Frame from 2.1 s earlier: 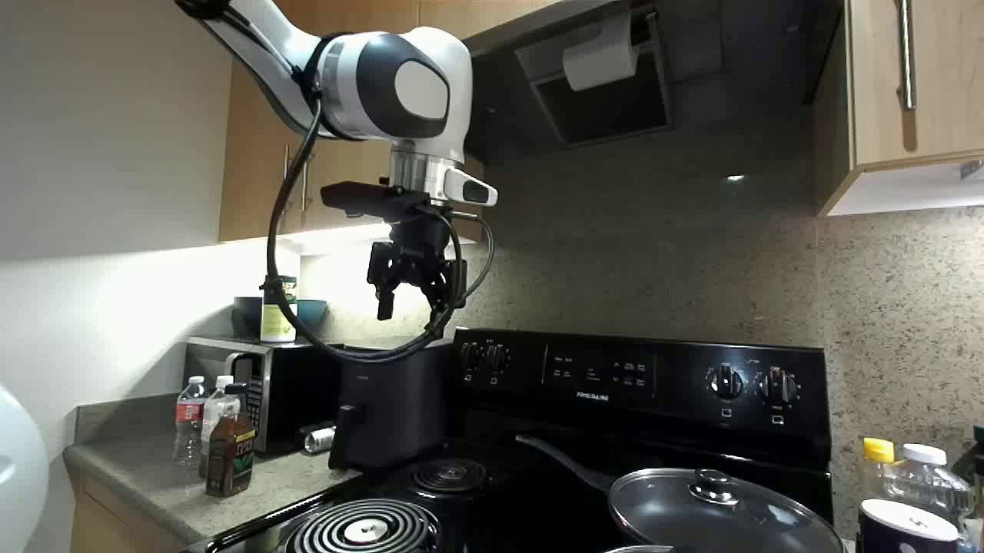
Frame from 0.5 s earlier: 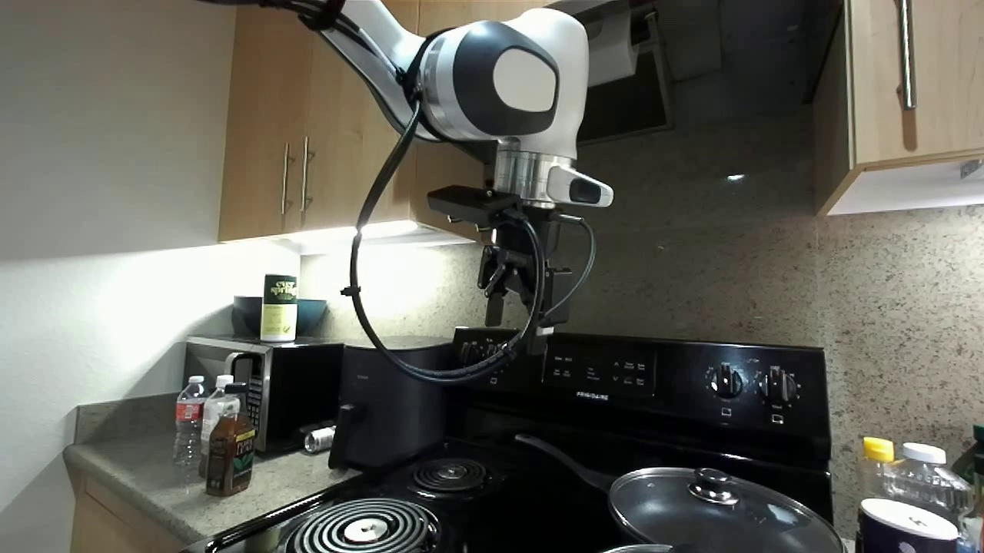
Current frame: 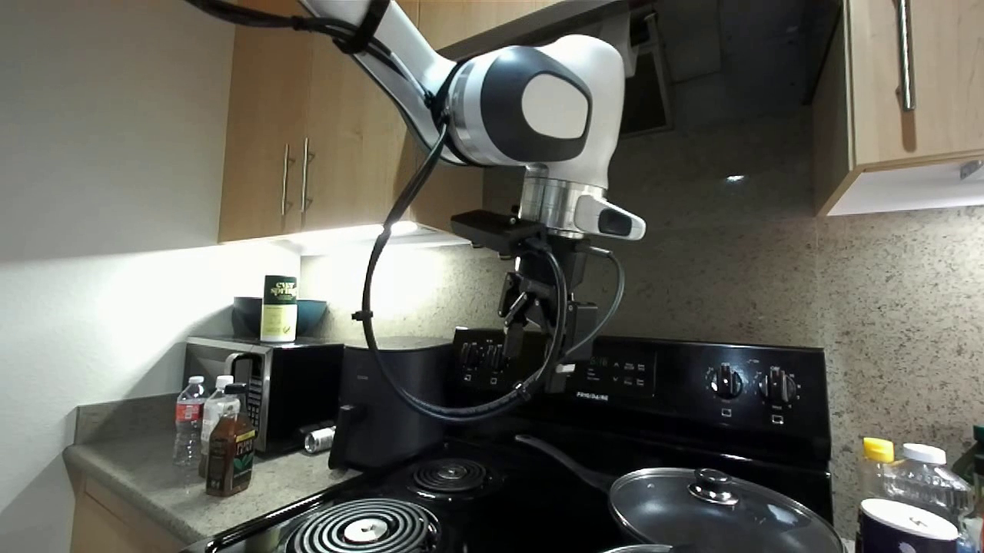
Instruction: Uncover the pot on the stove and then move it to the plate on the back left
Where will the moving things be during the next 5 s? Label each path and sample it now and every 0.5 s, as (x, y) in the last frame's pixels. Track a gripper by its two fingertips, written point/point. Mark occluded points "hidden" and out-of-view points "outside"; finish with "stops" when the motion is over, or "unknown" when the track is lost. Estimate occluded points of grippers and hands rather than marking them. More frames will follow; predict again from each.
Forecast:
gripper: (552, 389)/(513, 357) (631, 473)/(587, 422) (645, 488)/(609, 433) (684, 521)/(635, 468) outside/(660, 506) outside/(690, 545) outside outside/(684, 547) outside/(656, 514) outside/(640, 513) outside/(650, 537)

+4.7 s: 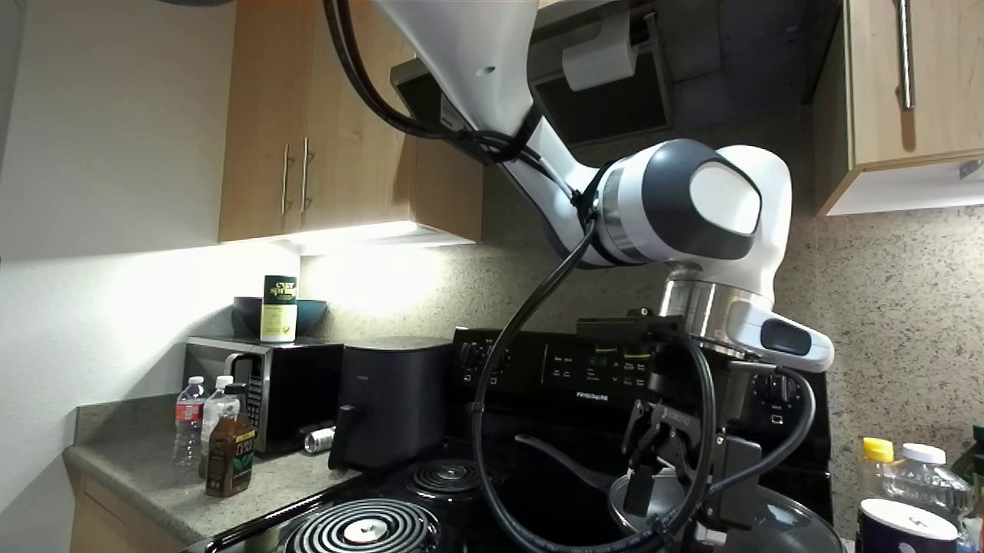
small glass pot lid: (664, 551) (664, 551) (665, 551) (675, 548) (670, 497) (624, 450) (593, 427) (556, 449) (517, 480) (507, 506) (506, 531)
gripper: outside/(639, 518) outside/(655, 545) outside outside (685, 483)/(656, 464) (628, 405)/(601, 398) (601, 402)/(574, 397) (571, 419)/(545, 413) (522, 459)/(497, 454) (519, 469)/(494, 464) (510, 545)/(485, 534)

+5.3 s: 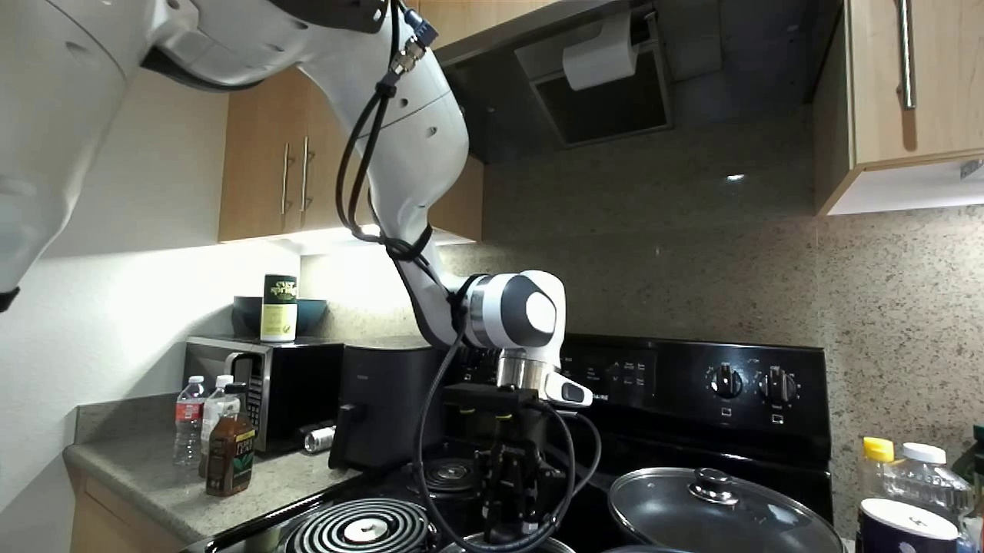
gripper: outside/(494, 544) (537, 550)/(497, 534) (555, 530)/(500, 515) (599, 514)/(530, 504) (599, 515)/(529, 504) outside/(579, 533) outside outside outside outside outside

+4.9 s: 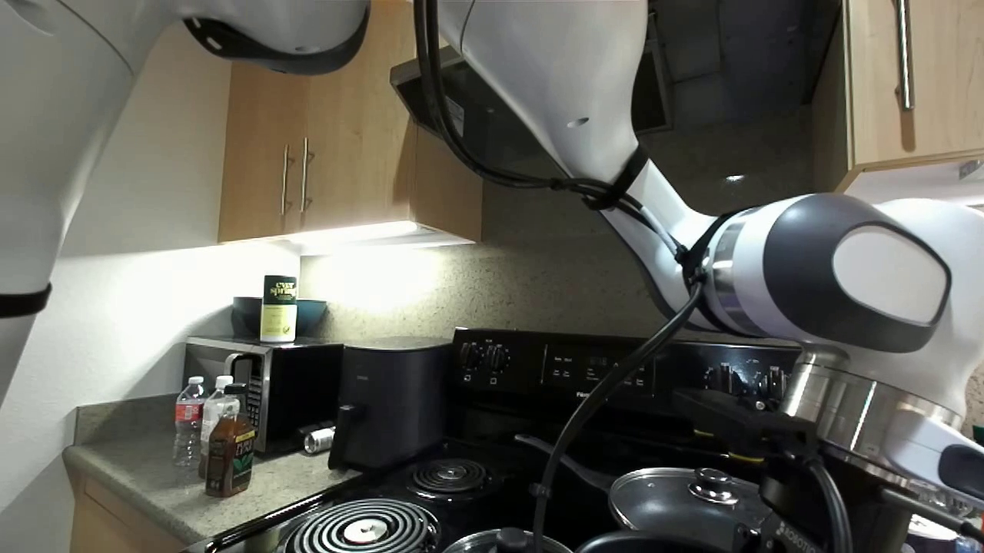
gray saucepan with black handle: (661, 548) (680, 547) (706, 528) (733, 505) (630, 429) (528, 406) (526, 412) (514, 393) (495, 386) (469, 394) (427, 410)
gripper: outside outside outside (779, 536)/(773, 529) (669, 406)/(664, 403) (553, 379)/(548, 378) (558, 388)/(553, 387) (560, 365)/(555, 365) (543, 352)/(538, 352) (531, 359)/(526, 359) (468, 387)/(463, 387)

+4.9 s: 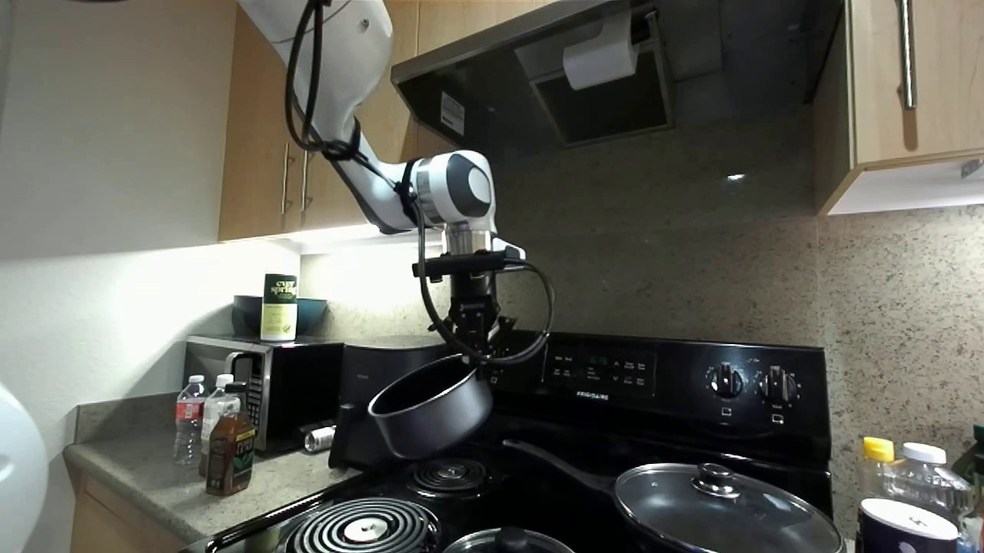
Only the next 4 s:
gray saucepan with black handle: (430, 407) (419, 419) (418, 442) (419, 453) (436, 458) (442, 457) stops
gripper: (481, 380)/(477, 380) (465, 392)/(461, 392) (456, 421)/(452, 420) (450, 427)/(447, 427) (470, 444)/(468, 444) (472, 458)/(470, 457) (471, 452)/(468, 451) (482, 473)/(468, 468) (498, 460)/(467, 452)

